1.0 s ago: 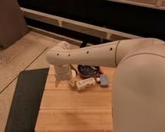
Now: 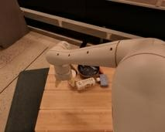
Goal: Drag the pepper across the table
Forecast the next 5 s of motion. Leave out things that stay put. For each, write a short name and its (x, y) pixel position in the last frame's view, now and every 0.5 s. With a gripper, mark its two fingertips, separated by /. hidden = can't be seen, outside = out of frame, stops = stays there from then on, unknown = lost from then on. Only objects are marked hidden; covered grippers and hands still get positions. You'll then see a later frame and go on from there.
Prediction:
robot's right gripper: (58, 87)/(74, 85) (58, 87)/(74, 85) (58, 87)/(74, 85) (60, 82)/(76, 80) (68, 66)/(83, 63) (71, 64)/(85, 61) (84, 65)/(97, 63) (93, 61)/(106, 59) (95, 61)/(107, 59) (104, 61)/(116, 59) (104, 66)/(116, 65)

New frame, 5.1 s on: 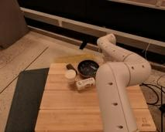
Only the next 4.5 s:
red-orange pepper: hidden (102, 70) (102, 70) (102, 70) (102, 67) (102, 61) (101, 56) (98, 51) (93, 46) (93, 46)
black bowl: (88, 69) (88, 69) (87, 69) (86, 69) stops
robot's right gripper: (104, 67)/(116, 66) (101, 70)/(113, 70) (99, 71)/(110, 71) (98, 72)/(108, 70) (102, 73)/(104, 72) (102, 61)/(102, 61) (102, 59)/(102, 59) (99, 54)/(100, 54) (95, 55)/(98, 53) (92, 57)/(101, 51)

